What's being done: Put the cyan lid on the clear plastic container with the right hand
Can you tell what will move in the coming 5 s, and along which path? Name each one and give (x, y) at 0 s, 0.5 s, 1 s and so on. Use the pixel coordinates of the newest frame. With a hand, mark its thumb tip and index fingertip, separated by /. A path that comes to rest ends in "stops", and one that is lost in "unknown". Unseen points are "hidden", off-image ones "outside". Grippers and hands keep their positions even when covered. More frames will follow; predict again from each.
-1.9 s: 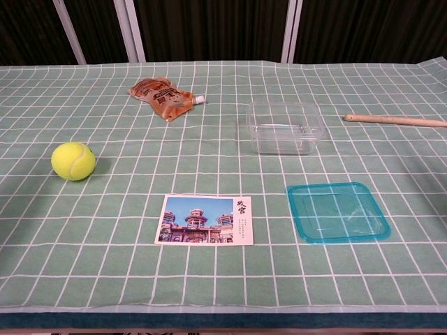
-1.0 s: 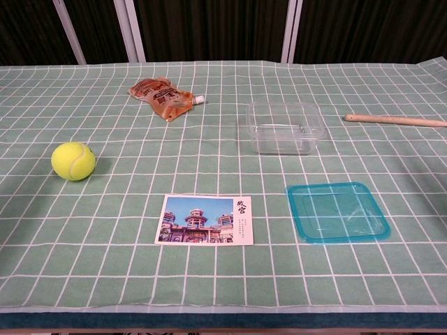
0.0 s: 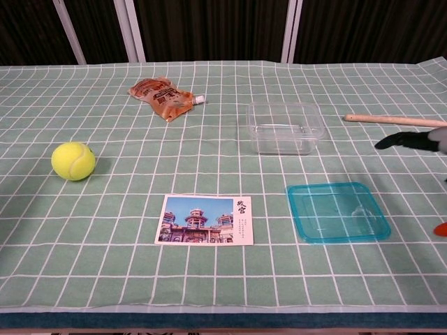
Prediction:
cyan plastic lid: (338, 212) (338, 212) (338, 212) (338, 212) (338, 212) (338, 212) (337, 212) (336, 212) (332, 211) (328, 209) (329, 202)
right robot hand: (435, 231)/(376, 147) (358, 241)/(312, 163) (350, 239)/(306, 164) (348, 241)/(305, 167) (345, 243)/(304, 170) (343, 244)/(302, 170) (341, 243)/(301, 170) (338, 243)/(299, 170) (334, 241)/(296, 168) (332, 238)/(293, 165) (333, 232)/(293, 158)

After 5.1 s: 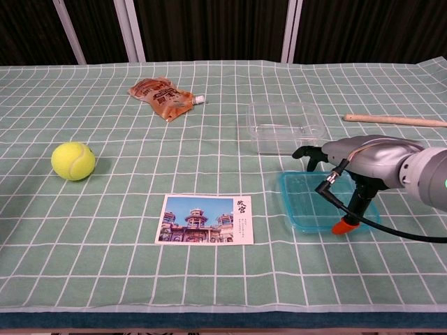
cyan plastic lid: (329, 200) (342, 169) (344, 127) (324, 112) (304, 109) (287, 113) (281, 111) (283, 109) (284, 111) (285, 115) (286, 117)
right robot hand: (334, 230)/(293, 156) (346, 199)/(305, 124) (346, 154)/(307, 83) (323, 135)/(292, 72) (301, 129)/(275, 71) (283, 132)/(260, 77) (277, 131)/(255, 78) (279, 128)/(258, 76) (281, 130)/(260, 78) (282, 134)/(260, 82) (283, 136)/(262, 84)

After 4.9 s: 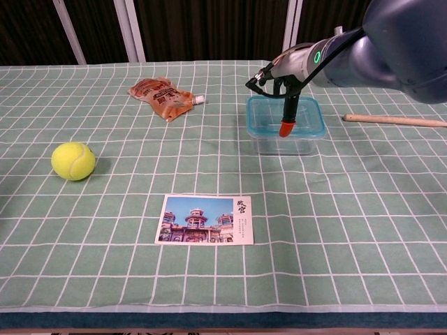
right robot hand: (283, 135)/(261, 84) (284, 137)/(263, 86) (284, 138)/(262, 87) (284, 139)/(262, 89) (283, 133)/(263, 85) (284, 108)/(270, 62) (290, 89)/(285, 70) (302, 85)/(301, 81) (318, 97)/(318, 95) (323, 111)/(323, 108) (315, 117)/(315, 114)

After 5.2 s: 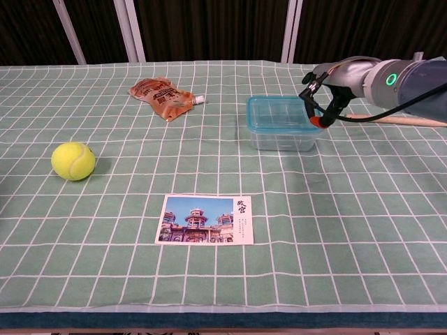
right robot hand: (311, 119)/(311, 117) (311, 127)/(310, 124) (312, 131)/(312, 127) (304, 118)/(304, 115) (295, 94)/(296, 91) (293, 97)/(293, 94) (294, 100)/(295, 96) (296, 104)/(298, 101) (297, 106)/(298, 103) (291, 106)/(293, 102) (273, 95)/(274, 91)

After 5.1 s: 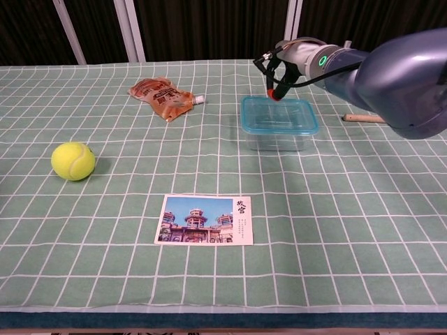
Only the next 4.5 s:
right robot hand: (268, 92)/(270, 89) (253, 98)/(254, 94) (251, 99)/(253, 95) (251, 101)/(252, 97) (251, 104)/(253, 100) (253, 106)/(254, 102) (254, 107)/(255, 103) (253, 103)/(252, 94) (267, 74)/(263, 43) outside

